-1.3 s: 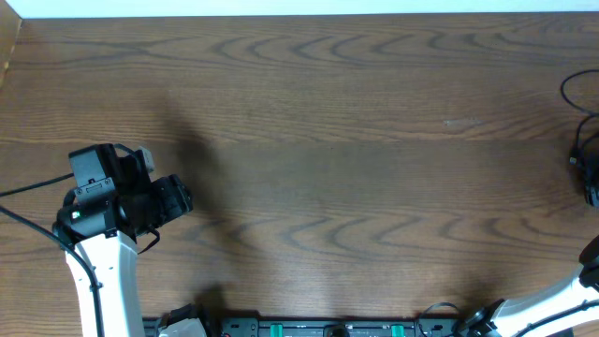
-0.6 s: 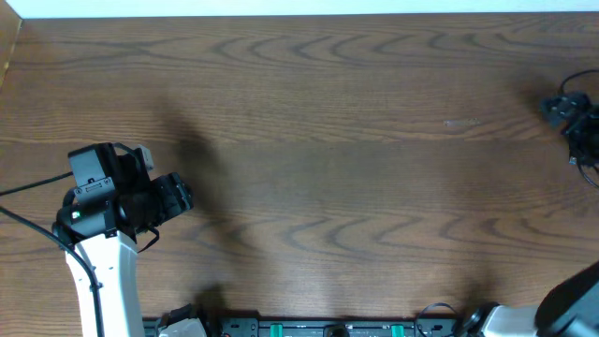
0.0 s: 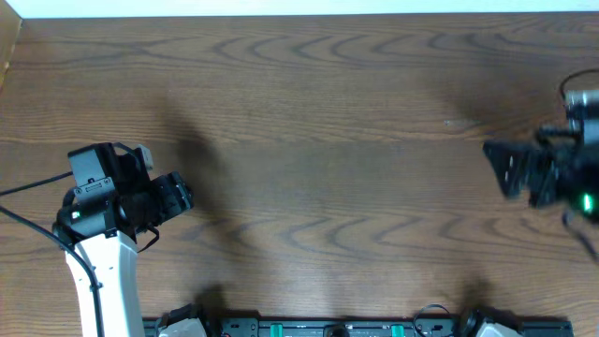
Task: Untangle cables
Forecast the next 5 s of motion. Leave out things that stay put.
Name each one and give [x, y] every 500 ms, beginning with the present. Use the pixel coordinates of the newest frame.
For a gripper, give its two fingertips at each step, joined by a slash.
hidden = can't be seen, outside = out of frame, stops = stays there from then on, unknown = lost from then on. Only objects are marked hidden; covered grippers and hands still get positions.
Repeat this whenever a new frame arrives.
robot's right gripper: [486, 149]/[535, 136] [484, 243]/[567, 222] [483, 308]/[573, 290] outside outside outside [494, 209]/[575, 195] [470, 176]/[528, 173] [453, 185]/[501, 188] [448, 199]/[493, 206] [448, 198]/[492, 207]

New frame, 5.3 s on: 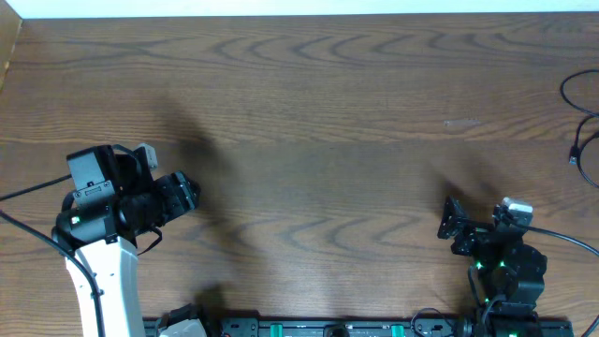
robot's left gripper: [170, 199]/[199, 185] [170, 199]/[199, 185] [160, 203]/[192, 194] [176, 231]/[210, 226] [193, 252]/[233, 246] [200, 201]/[238, 209] [214, 178]/[255, 205] [172, 177]/[222, 184] [146, 195]/[193, 185] [157, 193]/[205, 186] [162, 192]/[209, 186]

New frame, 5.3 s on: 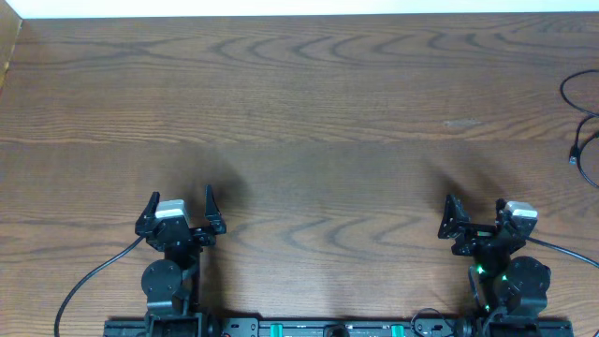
robot's right gripper: [449, 196]/[495, 201] [456, 195]/[504, 202] [456, 199]/[511, 198] stops

